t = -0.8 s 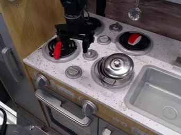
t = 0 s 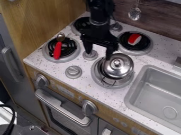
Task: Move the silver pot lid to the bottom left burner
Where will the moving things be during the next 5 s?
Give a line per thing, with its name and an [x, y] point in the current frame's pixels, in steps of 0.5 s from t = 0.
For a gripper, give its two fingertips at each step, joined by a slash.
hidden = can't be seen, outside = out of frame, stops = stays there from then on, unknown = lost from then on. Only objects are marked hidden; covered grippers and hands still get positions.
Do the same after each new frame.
silver pot lid: [118, 66] [118, 66] [118, 66] [118, 66] [118, 66] [118, 66] [117, 67] [113, 67] [106, 63] [94, 53] [82, 42]
silver pot: [117, 71] [117, 71] [117, 71] [117, 71] [117, 71] [117, 71] [116, 71] [113, 71] [111, 70] stops
black robot gripper: [89, 54]/[108, 60] [103, 61]/[123, 67] [106, 70]/[126, 75] [105, 68]/[122, 72] [105, 66]/[119, 68] [107, 57]/[126, 61] [102, 60]/[120, 65] [105, 64]/[116, 66] [103, 61]/[109, 63] [90, 50]/[97, 51] [78, 39]/[84, 40]

